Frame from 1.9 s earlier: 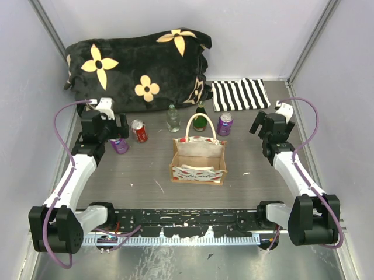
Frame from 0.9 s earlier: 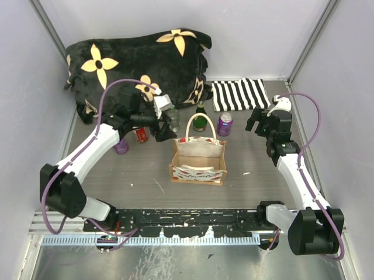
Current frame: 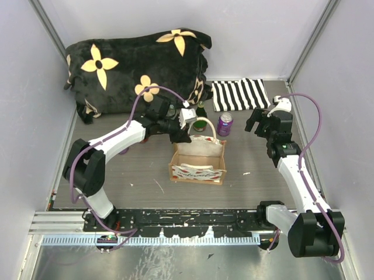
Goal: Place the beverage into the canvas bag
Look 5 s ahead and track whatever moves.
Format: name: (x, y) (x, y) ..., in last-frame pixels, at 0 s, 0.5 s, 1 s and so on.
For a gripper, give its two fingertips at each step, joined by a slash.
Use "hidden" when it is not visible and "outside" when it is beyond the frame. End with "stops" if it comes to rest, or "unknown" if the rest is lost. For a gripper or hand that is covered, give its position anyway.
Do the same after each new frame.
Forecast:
canvas bag with rope handles: (198, 159) (193, 158) (188, 155) (187, 150) (188, 154) (188, 154) (188, 154) (188, 154) (188, 155) (188, 157) (189, 159)
robot's left gripper: (191, 139)/(191, 141) (185, 143)/(185, 143) (172, 140)/(172, 140) (170, 143)/(170, 143) (164, 148)/(180, 143) (149, 134)/(166, 133) (151, 132)/(167, 133) (158, 137)/(168, 137) (164, 146)/(164, 146) (165, 152)/(165, 152) (165, 155)/(165, 155)
robot's right gripper: (248, 121)/(267, 126) (249, 118)/(267, 123) (248, 116)/(265, 121) (235, 125)/(249, 128) (229, 131)/(244, 134) (226, 127)/(241, 131) (215, 126)/(230, 130) (212, 137)/(216, 137) (214, 135)/(215, 135) (215, 136)/(217, 136) (218, 140)/(220, 140)

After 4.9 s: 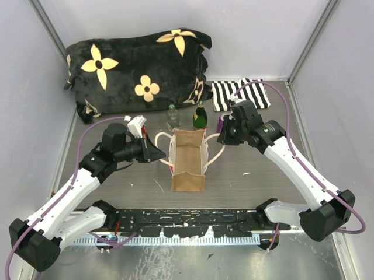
green glass bottle: (200, 118) (200, 118) (200, 118) (200, 118) (200, 118) (200, 118) (200, 118) (200, 117) (198, 113) (196, 104) (187, 113)
robot's left gripper: (164, 155)/(165, 155) (164, 158)/(164, 158) (155, 154)/(168, 156) (141, 145)/(157, 147) (130, 141)/(147, 142) (135, 143)/(150, 144) (136, 144)/(151, 145) (137, 147)/(152, 147) (138, 147)/(152, 147) stops
robot's right gripper: (218, 140)/(220, 140) (218, 141)/(219, 141) (209, 135)/(223, 136) (203, 104)/(222, 103) (196, 109)/(213, 106) (192, 111)/(208, 108) (194, 110)/(204, 108) (195, 109)/(204, 107) (194, 105)/(203, 103) (191, 96)/(201, 93) (182, 95)/(192, 91)

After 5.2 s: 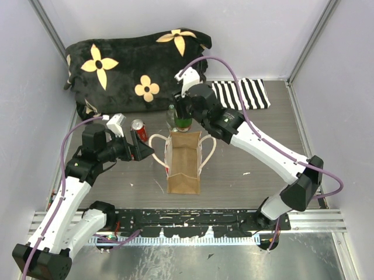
green glass bottle: (183, 117) (182, 132) (183, 141) (181, 144) (180, 146) stops
robot's right gripper: (175, 105)/(185, 100) (174, 120)/(184, 115) (176, 132)/(185, 127) (172, 134)/(181, 130) (172, 137)/(180, 133) (173, 140)/(181, 136) (170, 139)/(181, 133) (165, 133)/(178, 126) (156, 108)/(171, 103) (160, 108)/(174, 104) (162, 112)/(174, 108)

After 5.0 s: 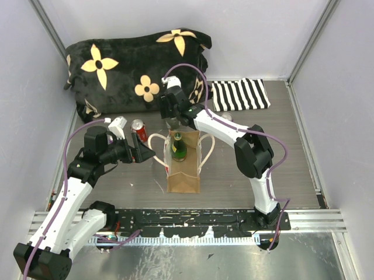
clear glass bottle: (172, 118) (171, 118) (171, 118) (171, 118) (175, 118) (180, 118) (184, 120) (188, 122) (190, 133) (192, 140) (192, 147)
robot's right gripper: (162, 111)/(174, 108) (164, 110)/(172, 108) (166, 109)/(172, 108) (167, 108)/(173, 106) (170, 108)/(176, 106) (174, 98)/(180, 96) (183, 89)/(190, 87) (184, 105)/(191, 103) (190, 120)/(197, 118) (189, 124)/(196, 122) (187, 131)/(194, 129)

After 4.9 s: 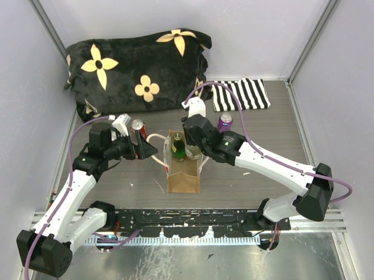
clear glass bottle: (193, 146) (191, 150) (190, 153) (189, 155) stops
red cola can: (140, 131) (140, 131) (140, 131) (140, 131) (140, 131) (140, 131) (140, 131) (140, 131) (139, 131) (139, 131) (141, 121)
robot's left gripper: (144, 150)/(157, 150) (143, 150)/(157, 149) (143, 150)/(157, 149) (143, 150)/(157, 149) (143, 150)/(157, 149) (137, 137)/(152, 138) (122, 126)/(140, 127) (124, 124)/(143, 126) (128, 121)/(145, 124) (132, 124)/(144, 126) (131, 115)/(144, 118)
robot's right gripper: (187, 131)/(194, 128) (186, 137)/(192, 134) (184, 141)/(190, 139) (185, 142)/(191, 140) (182, 142)/(193, 137) (177, 135)/(191, 129) (180, 123)/(196, 118) (187, 118)/(205, 114) (191, 117)/(209, 115) (193, 117)/(211, 115) (195, 118)/(213, 116)

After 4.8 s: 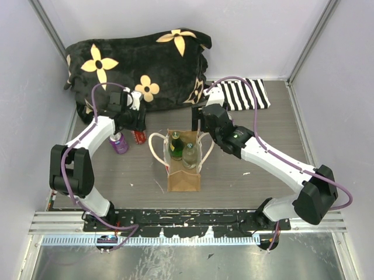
red cola can: (138, 132) (148, 96) (166, 127) (171, 149) (173, 154) (174, 158) (174, 161) stops
robot's left gripper: (132, 124)/(144, 127) (135, 78)/(148, 82) (165, 116)/(175, 124) (166, 138)/(176, 147) (171, 139)/(180, 147) (170, 145)/(180, 153) (170, 148)/(180, 155) (171, 151)/(181, 158) (171, 151)/(182, 160) (173, 153)/(185, 163) (168, 149)/(181, 163)
robot's right gripper: (194, 118)/(212, 116) (195, 118)/(213, 116) (196, 120)/(214, 118) (197, 120)/(214, 118) (198, 122)/(216, 120) (199, 123)/(217, 121) (201, 123)/(219, 121) (204, 123)/(222, 122) (204, 123)/(222, 122) (204, 123)/(222, 122) (208, 116)/(226, 116)

